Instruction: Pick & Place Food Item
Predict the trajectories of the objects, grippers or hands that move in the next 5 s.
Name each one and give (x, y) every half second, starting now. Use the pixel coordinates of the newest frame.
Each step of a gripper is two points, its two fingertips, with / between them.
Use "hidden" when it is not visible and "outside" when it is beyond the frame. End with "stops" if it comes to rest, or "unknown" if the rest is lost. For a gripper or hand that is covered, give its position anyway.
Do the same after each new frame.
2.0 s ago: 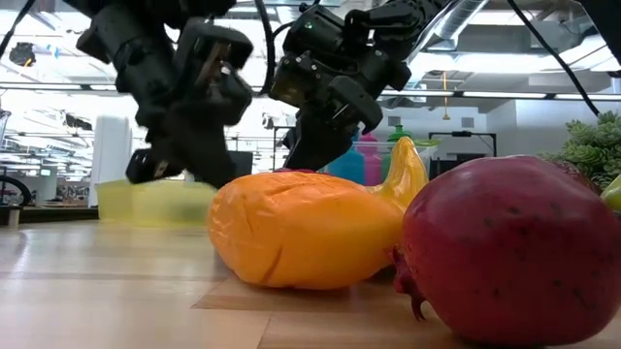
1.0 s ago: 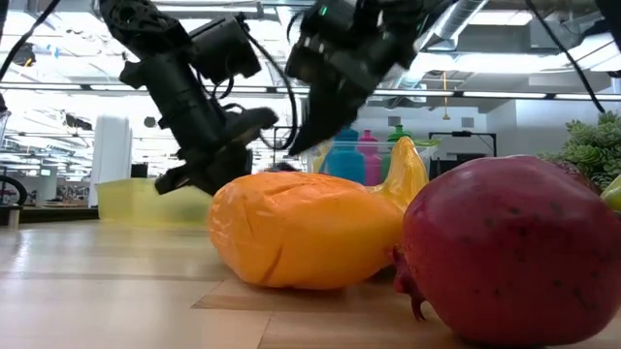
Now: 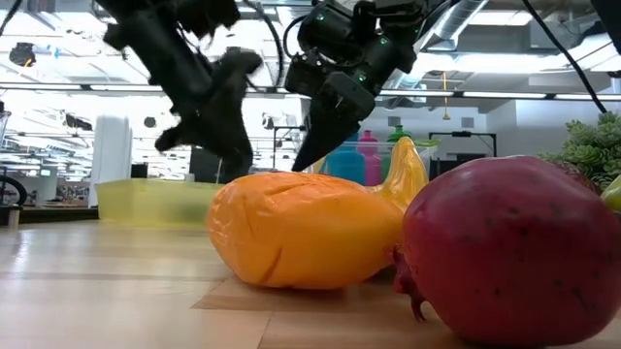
silver tin can: hidden hidden hidden hidden hidden hidden hidden hidden (227, 114) (191, 151) (188, 153)
robot's left gripper: (242, 164)/(250, 158) (246, 148)/(269, 130) (262, 142)/(285, 129) (262, 168)/(286, 159) (268, 146)/(286, 137) (291, 137)/(278, 129) (290, 179)/(265, 177) (277, 200)/(262, 203) (247, 117)/(253, 115) (173, 156)/(184, 154) (183, 146)/(192, 138)
robot's right gripper: (295, 170)/(295, 170) (328, 120)/(328, 120) (345, 113)/(345, 113) (362, 106)/(362, 106) (369, 99)/(369, 99) (391, 66)/(391, 66) (390, 69)/(390, 69) (390, 70)/(390, 70) (388, 69)/(388, 69) (379, 62)/(379, 62) (378, 62)/(378, 62)

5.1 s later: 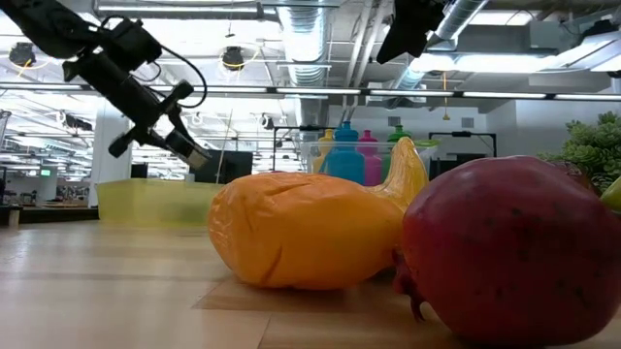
silver tin can: (189, 151) (190, 172) (193, 181) (192, 194) (190, 203) stops
robot's left gripper: (184, 153)/(193, 145) (190, 177)/(200, 169) (188, 188)/(203, 177) (194, 175)/(212, 161) (209, 128)/(222, 109) (235, 46)/(238, 24) (302, 54)/(305, 41) (348, 121)/(362, 98) (351, 156)/(373, 143) (318, 189)/(336, 188) (277, 126)/(289, 122)
robot's right gripper: (378, 62)/(378, 62) (375, 59)/(375, 59) (375, 59)/(375, 59) (375, 59)/(375, 59) (377, 59)/(377, 59) (417, 82)/(417, 83) (447, 77)/(445, 88) (497, 64)/(494, 74) (511, 35)/(510, 48) (516, 26)/(514, 40) (508, 26)/(507, 37)

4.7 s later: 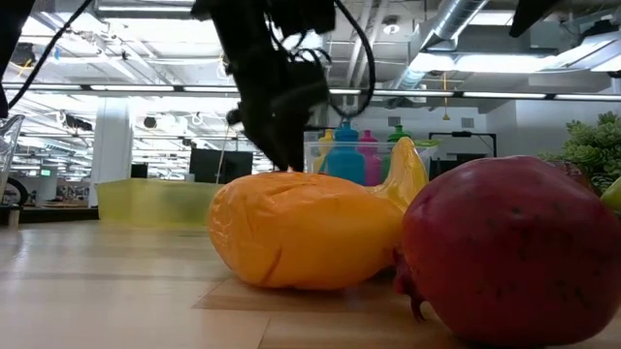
red mango: hidden hidden hidden hidden hidden (260, 174) (193, 35) hidden hidden hidden hidden
robot's left gripper: (286, 171)/(300, 173) (280, 95)/(291, 89) (300, 94)/(286, 91) (286, 164)/(246, 163) (289, 217)/(249, 223) (286, 204)/(270, 208) (241, 51)/(245, 25) outside outside outside outside
robot's right gripper: (514, 24)/(512, 37) (507, 26)/(506, 37) (499, 20)/(500, 33) (486, 16)/(489, 31) (482, 22)/(486, 35) (482, 22)/(486, 35) (469, 23)/(473, 36) (441, 23)/(446, 35) (436, 26)/(441, 37) stops

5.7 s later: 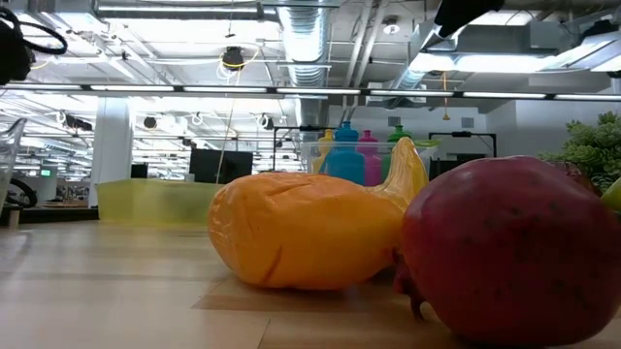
robot's left gripper: outside outside outside outside outside (202, 1)/outside (290, 2)/outside (310, 0)/outside outside outside outside
robot's right gripper: (435, 26)/(440, 36) (413, 19)/(415, 32) (370, 109)/(360, 112) (377, 230)/(366, 216) (355, 182)/(350, 181) outside outside outside outside outside outside

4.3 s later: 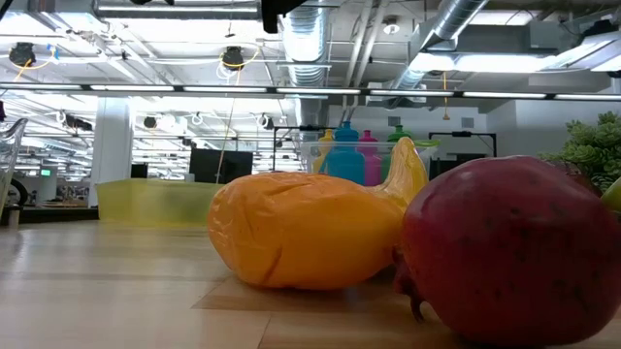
red-orange mango: hidden hidden (179, 2) (30, 4) hidden hidden hidden hidden hidden hidden hidden
robot's left gripper: outside outside (178, 22)/outside outside outside outside outside outside outside outside outside
robot's right gripper: outside outside outside outside outside outside outside outside outside (437, 42)/(445, 65) (437, 142)/(444, 154)

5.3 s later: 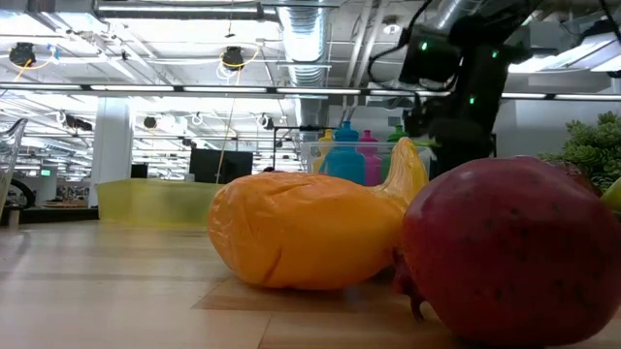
red-labelled tin can: hidden hidden hidden hidden hidden (363, 191) (352, 178) (328, 147) (317, 129) (312, 126) (309, 125)
robot's left gripper: outside outside outside outside outside (213, 46)/(230, 6) (266, 110)/(286, 73) (283, 129)/(303, 96) (285, 137)/(302, 99) (287, 134)/(304, 96) (291, 125)/(298, 109)
robot's right gripper: (440, 205)/(448, 205) (406, 174)/(416, 180) (422, 215)/(428, 216) (429, 222)/(430, 223) (402, 198)/(402, 198) (376, 176)/(376, 176) (364, 165)/(364, 165) (338, 126)/(338, 126) (331, 115)/(331, 115) (327, 112)/(327, 112) (324, 109)/(324, 109)

